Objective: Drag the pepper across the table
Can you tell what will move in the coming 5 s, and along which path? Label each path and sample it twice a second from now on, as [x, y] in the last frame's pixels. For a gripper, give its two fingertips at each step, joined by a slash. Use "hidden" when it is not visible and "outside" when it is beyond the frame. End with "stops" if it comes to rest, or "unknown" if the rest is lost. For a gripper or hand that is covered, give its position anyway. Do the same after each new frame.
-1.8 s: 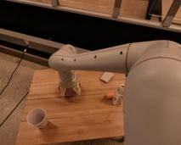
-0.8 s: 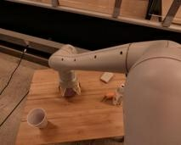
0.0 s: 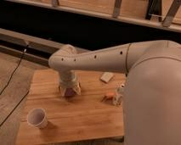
robot's right gripper: [63, 96]/[81, 94] [63, 96]/[81, 94] [63, 96]/[81, 94] [63, 96]/[81, 94] [64, 95]/[81, 93] [72, 88]/[87, 86] [81, 81]/[95, 79] [88, 79]/[102, 78] [97, 79]/[110, 81] [103, 80]/[117, 83] [104, 84]/[117, 88]

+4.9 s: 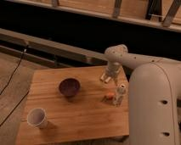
orange pepper: [110, 96] [110, 96] [110, 96] [110, 96] [110, 96] [110, 96] [110, 96] [110, 96] [114, 98] [115, 97] [118, 96]
small white bottle: [119, 95] [119, 95] [119, 95] [119, 95] [119, 95] [119, 95] [119, 95] [119, 95] [125, 101] [128, 107] hidden
robot's right gripper: [103, 83]/[117, 87] [105, 87]/[119, 92] [109, 88]/[123, 94] [106, 90]/[119, 95] [108, 90]/[122, 96] [109, 92]/[122, 97] [108, 92]/[120, 97] [113, 93]/[116, 95] [116, 94]/[117, 94] [116, 93]/[117, 94] [120, 92]/[121, 92]

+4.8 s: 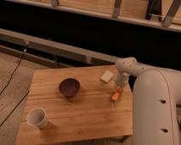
orange pepper: [116, 96] [121, 95] [132, 92] [143, 89] [152, 88] [154, 91] [154, 91] [154, 91] [154, 91] [154, 91] [152, 92]
robot's right gripper: [118, 92]/[119, 93] [124, 91]/[125, 92] [131, 91]/[132, 92] [143, 90]/[144, 90] [152, 89]/[154, 90] [153, 90]/[155, 91] [153, 90]/[155, 91] [153, 90]/[155, 91] [154, 90]/[155, 90] [149, 89]/[160, 92] [145, 87]/[164, 93]

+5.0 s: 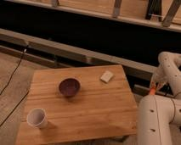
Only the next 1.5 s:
orange pepper: [152, 92] hidden hidden [140, 92]

